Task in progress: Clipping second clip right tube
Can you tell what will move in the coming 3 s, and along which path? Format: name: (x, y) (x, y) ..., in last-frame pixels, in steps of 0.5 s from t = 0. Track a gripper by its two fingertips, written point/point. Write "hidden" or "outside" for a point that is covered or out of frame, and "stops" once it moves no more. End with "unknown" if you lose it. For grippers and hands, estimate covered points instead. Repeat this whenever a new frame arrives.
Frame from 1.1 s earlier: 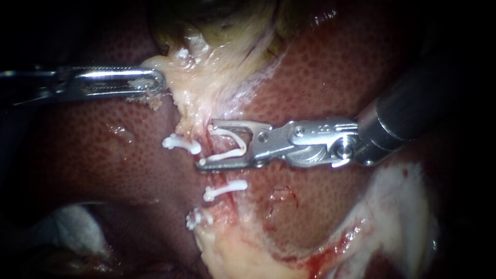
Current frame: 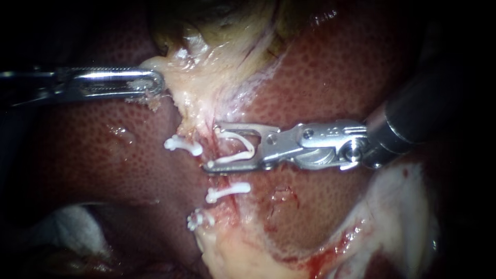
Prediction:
white surgical clip: (235, 146) (242, 162) (235, 177) (231, 186) (226, 194) (222, 203) (220, 198)
right gripper: (215, 125)/(203, 168) (222, 144)/(213, 183) (219, 161)/(209, 198) (211, 170)/(203, 206) (202, 179)/(198, 214) (198, 193)/(196, 220) (195, 199)/(194, 207)

